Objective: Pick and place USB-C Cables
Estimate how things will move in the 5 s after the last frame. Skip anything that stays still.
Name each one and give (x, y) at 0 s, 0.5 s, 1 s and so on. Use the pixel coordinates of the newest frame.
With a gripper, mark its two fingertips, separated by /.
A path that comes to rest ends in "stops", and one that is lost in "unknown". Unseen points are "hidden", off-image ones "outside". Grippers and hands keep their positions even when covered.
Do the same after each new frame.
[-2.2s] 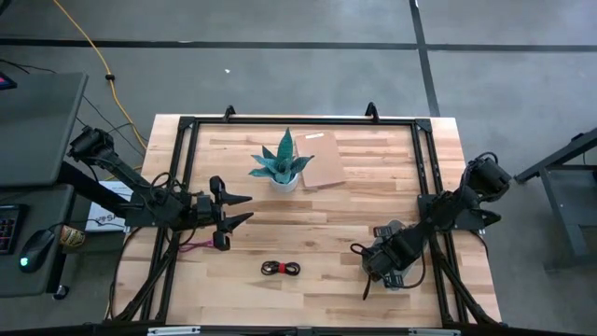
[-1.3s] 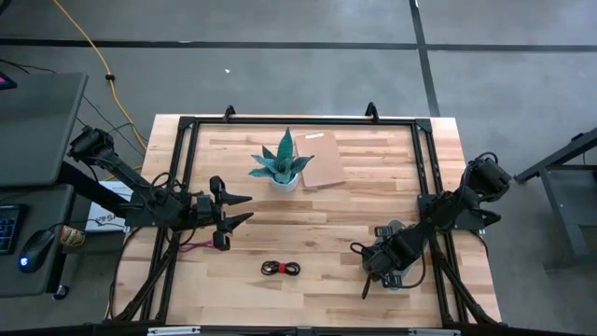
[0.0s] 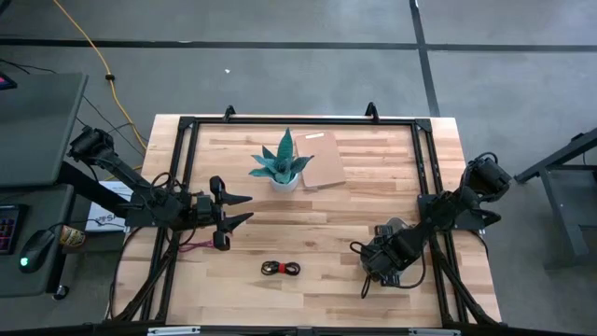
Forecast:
robot's left gripper: (252, 200)/(254, 213) (252, 200)/(254, 213) (252, 200)/(254, 213) (252, 200)/(254, 213) (252, 200)/(254, 213) (252, 201)/(253, 214) (252, 199)/(254, 212) (252, 199)/(254, 213) (252, 199)/(254, 213) (265, 221)/(266, 235) (225, 232)/(228, 244)
robot's right gripper: (379, 265)/(378, 252) (379, 265)/(378, 252) (385, 260)/(384, 248) (388, 253)/(388, 240) (367, 229)/(371, 216) (332, 221)/(333, 207) (328, 206)/(328, 191) stops

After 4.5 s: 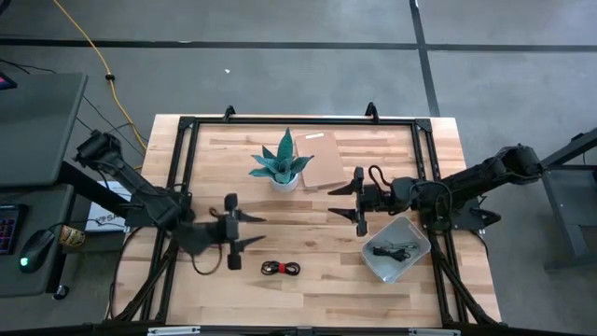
pink coiled cable: (198, 245) hidden hidden hidden (198, 245) (200, 245) (200, 245) (200, 245) (202, 245) (208, 243) (238, 231)
robot's left gripper: (265, 222)/(266, 236) (222, 232)/(225, 243) (211, 238)/(213, 249) (211, 238)/(212, 249) (205, 237)/(206, 247) (202, 241)/(203, 251) (203, 241)/(204, 252) (203, 243)/(204, 251) (203, 247)/(203, 248) (207, 245)/(207, 245) (257, 235)/(257, 235)

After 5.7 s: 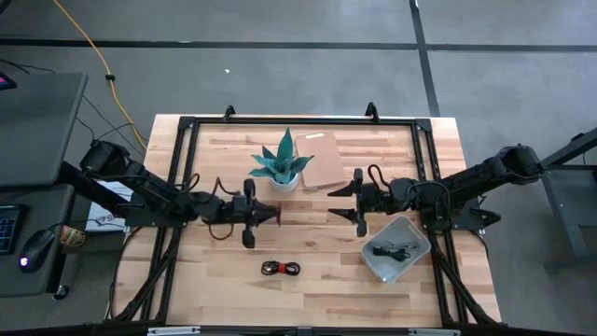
pink coiled cable: (279, 214) (283, 213) (287, 212) (290, 214) (291, 216) (291, 217) (291, 217) (305, 211) (327, 206) (348, 203) (348, 203)
robot's left gripper: (281, 211)/(281, 211) (281, 205)/(281, 205) (286, 209)/(286, 209) (293, 213)/(293, 213) (293, 214)/(293, 214) (293, 214)/(293, 214) (293, 213)/(293, 215) (281, 206)/(285, 218) (266, 206)/(268, 218) (264, 200)/(266, 212) (264, 200)/(266, 212)
robot's right gripper: (327, 209)/(327, 195) (327, 208)/(327, 194) (306, 210)/(306, 196) (287, 211)/(288, 198) (287, 214)/(287, 201) (287, 209)/(287, 208) (287, 209)/(287, 208) (292, 208)/(292, 208) (334, 194)/(334, 194) (347, 195)/(347, 194) (347, 195)/(347, 195)

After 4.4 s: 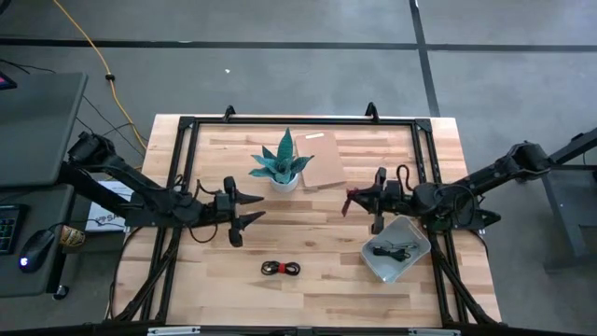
pink coiled cable: (348, 203) (348, 203) (348, 203) (348, 207) (352, 227) (364, 235) (372, 243) (386, 246) (396, 249) (399, 251) (400, 252)
robot's right gripper: (347, 194)/(347, 194) (347, 195)/(347, 195) (347, 195)/(347, 195) (347, 195)/(347, 195) (348, 220)/(348, 220) (358, 228)/(358, 228) (362, 243)/(362, 243) (388, 247)/(388, 247) (391, 248)/(391, 248) stops

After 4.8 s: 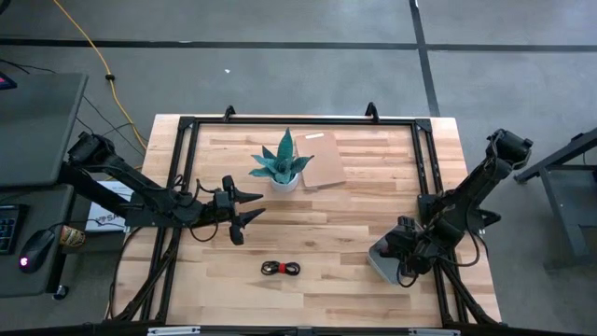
robot's right gripper: (389, 252)/(389, 252) (389, 253)/(389, 251) (391, 255)/(391, 253) (389, 254)/(390, 248) (393, 261)/(394, 250) (388, 245)/(390, 233) (352, 223)/(355, 212) (337, 209)/(338, 195) stops

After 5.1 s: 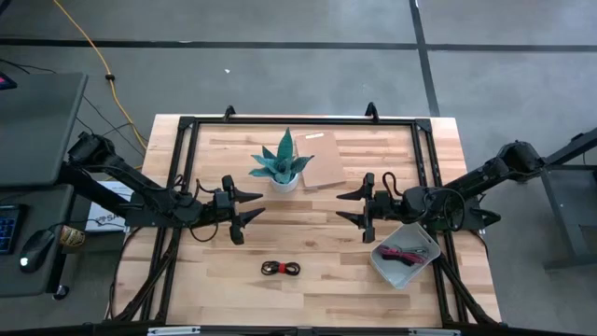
black cable with red strap: (281, 268) (281, 268) (281, 268) (281, 268) (281, 268) (282, 267) (285, 264) (284, 258) (266, 222) (275, 219) (276, 226)
robot's left gripper: (263, 197)/(266, 208) (275, 217)/(276, 229) (285, 264)/(282, 276) (283, 261)/(282, 271) (282, 262)/(281, 272) (280, 258)/(280, 269) (282, 259)/(281, 270) (279, 256)/(279, 257) (269, 224)/(269, 225) (279, 223)/(279, 223) (281, 230)/(281, 230)
robot's right gripper: (336, 212)/(336, 198) (336, 212)/(336, 198) (335, 213)/(336, 199) (335, 213)/(336, 199) (335, 214)/(335, 200) (335, 214)/(335, 200) (335, 214)/(335, 200) (335, 214)/(335, 201) (334, 215)/(334, 202) (313, 214)/(314, 201) (309, 221)/(309, 207)

